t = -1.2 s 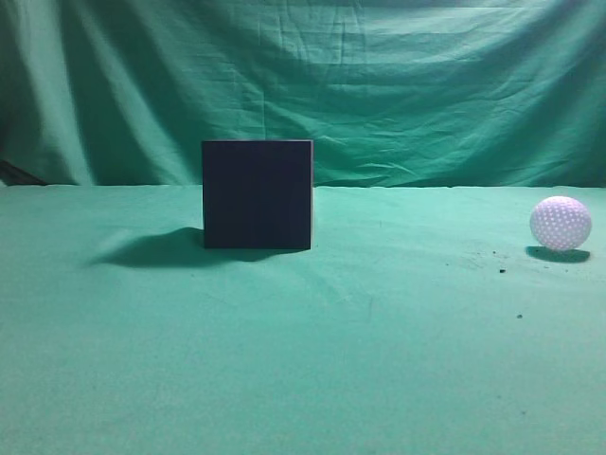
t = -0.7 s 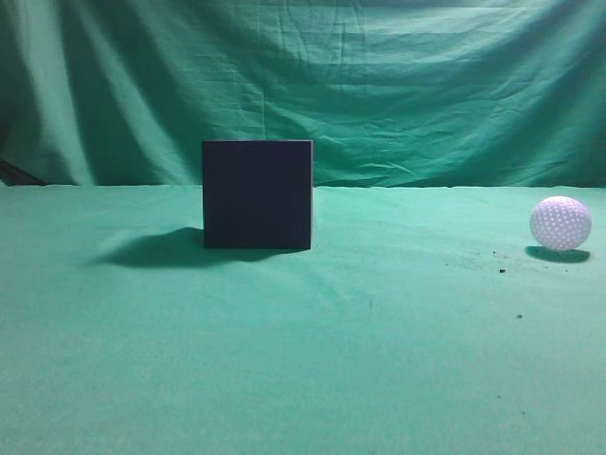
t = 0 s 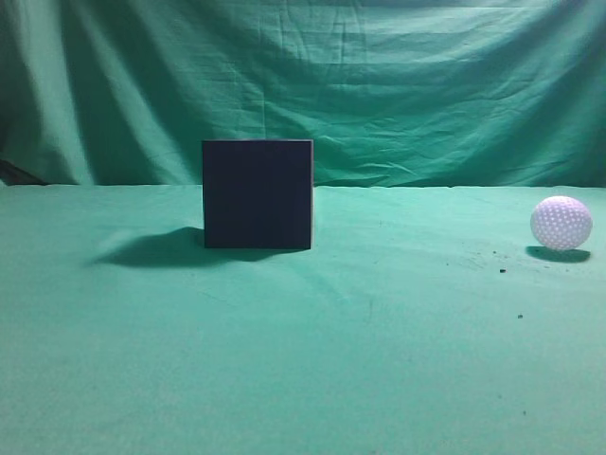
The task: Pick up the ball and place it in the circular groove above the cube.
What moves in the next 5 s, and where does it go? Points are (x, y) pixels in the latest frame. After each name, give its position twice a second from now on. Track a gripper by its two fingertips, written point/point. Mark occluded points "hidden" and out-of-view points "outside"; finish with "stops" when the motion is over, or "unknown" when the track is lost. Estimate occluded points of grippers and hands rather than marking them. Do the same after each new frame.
white dimpled ball: (561, 224) (561, 224) (561, 224) (561, 224) (561, 224) (536, 215) (415, 170) (293, 125) (253, 118) (259, 133) (262, 140)
robot's right gripper: outside outside outside (601, 136)/outside (527, 211)/(578, 208) (532, 231)/(563, 230) (395, 61)/(423, 68) (218, 90)/(248, 97) (235, 119)/(263, 121) (220, 80)/(264, 86) outside

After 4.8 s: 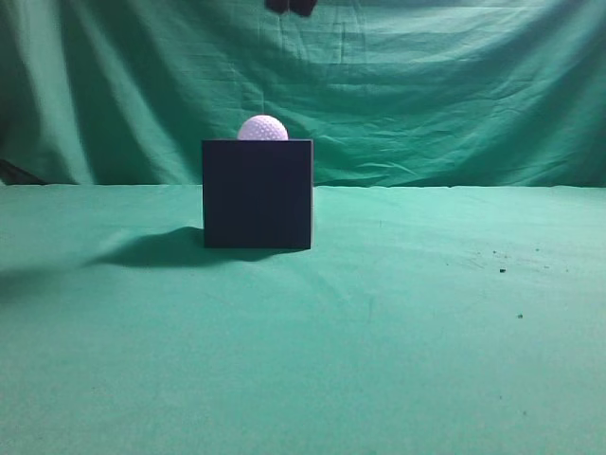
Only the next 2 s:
robot's right gripper: (269, 13)/(290, 16) outside outside stops

